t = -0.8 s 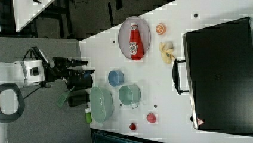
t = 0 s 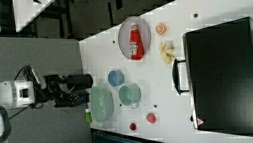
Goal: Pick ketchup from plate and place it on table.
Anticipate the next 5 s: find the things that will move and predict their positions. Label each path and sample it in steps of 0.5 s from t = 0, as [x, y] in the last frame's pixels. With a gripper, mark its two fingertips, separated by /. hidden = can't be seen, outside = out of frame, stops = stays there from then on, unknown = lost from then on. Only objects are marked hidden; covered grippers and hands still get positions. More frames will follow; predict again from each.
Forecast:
red ketchup bottle: [136, 43] [136, 43] [136, 43] [136, 43] [136, 43] [135, 43] [134, 43] [132, 43] [130, 43] [104, 43] [105, 51]
black robot gripper: [89, 98]/[82, 79] [105, 84]/[95, 74] [116, 72]/[106, 66] [125, 61]/[118, 58] [133, 52]/[128, 51] [139, 51]/[134, 50] [144, 50]/[139, 50] [144, 50]/[139, 50] [140, 51]/[136, 50] [118, 54]/[112, 54] [118, 64]/[112, 64]

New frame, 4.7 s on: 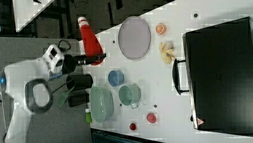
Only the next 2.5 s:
red ketchup bottle: [91, 43] [115, 58] [138, 72] [149, 77] [152, 77] [153, 76]
black robot gripper: [106, 55]/[100, 56] [127, 70]/[122, 70] [148, 85]/[143, 85] [144, 88]/[138, 85] [124, 83]/[114, 75] [111, 79]/[100, 68]

